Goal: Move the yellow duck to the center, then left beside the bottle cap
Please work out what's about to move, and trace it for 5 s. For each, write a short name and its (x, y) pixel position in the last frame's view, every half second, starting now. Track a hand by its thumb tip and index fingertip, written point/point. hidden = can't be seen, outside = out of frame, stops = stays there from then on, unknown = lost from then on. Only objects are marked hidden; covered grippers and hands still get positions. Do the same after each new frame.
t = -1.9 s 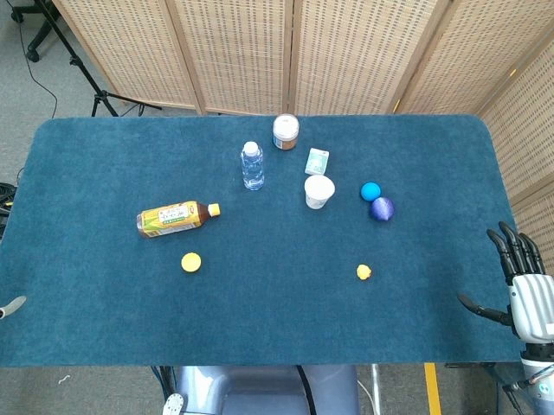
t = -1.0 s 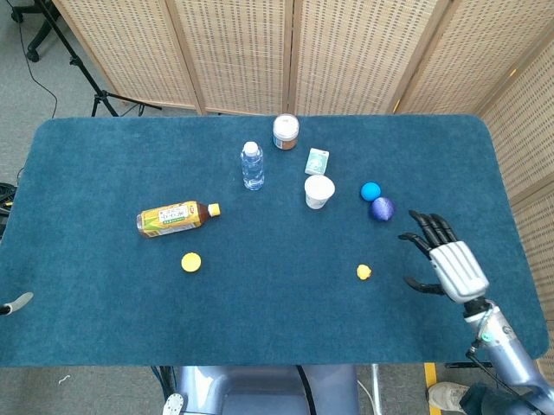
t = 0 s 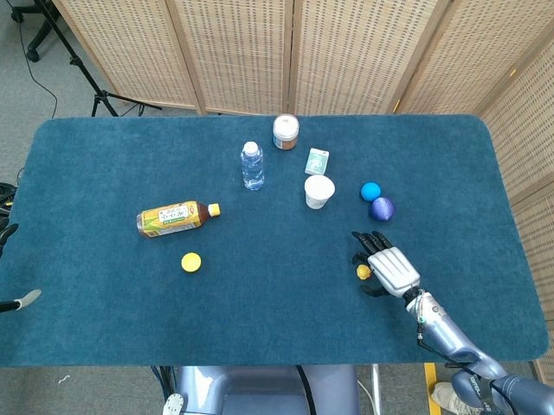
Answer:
small yellow duck: (364, 272) (364, 271) (363, 270) (338, 266) (293, 263) (267, 269) hidden hidden (266, 281) stops
left robot hand: (41, 291)/(18, 225) (41, 291)/(19, 225) (42, 290)/(20, 225) (44, 292)/(24, 226) (46, 294)/(28, 227) (47, 295)/(32, 228) (47, 295)/(31, 228) (49, 294)/(33, 228) (55, 294)/(42, 228) (108, 286)/(119, 223) (182, 290)/(221, 242)
right robot hand: (361, 286)/(353, 262) (362, 281)/(356, 262) (362, 278)/(357, 261) (339, 274)/(331, 258) (296, 271)/(284, 256) (267, 277)/(255, 264) (267, 283)/(254, 271) (279, 273)/(266, 257) (327, 246)/(308, 220) (435, 259)/(437, 203) (459, 281)/(480, 227)

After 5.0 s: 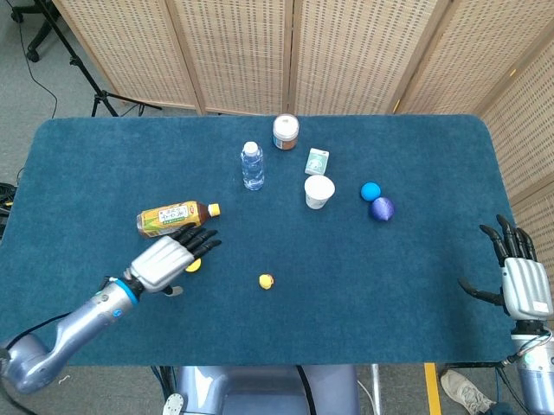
small yellow duck: (266, 281) (266, 281) (266, 281) (266, 282) (262, 277) (236, 258) (192, 249) (184, 254) (188, 259) stops
left robot hand: (182, 290)/(221, 242) (229, 289)/(261, 259) (251, 288)/(276, 265) (261, 287)/(281, 271) (258, 282)/(278, 265) (231, 264)/(248, 245) (185, 257)/(201, 237) (178, 261)/(192, 244) (182, 265)/(196, 248) (180, 266)/(194, 246) (162, 267)/(177, 225)

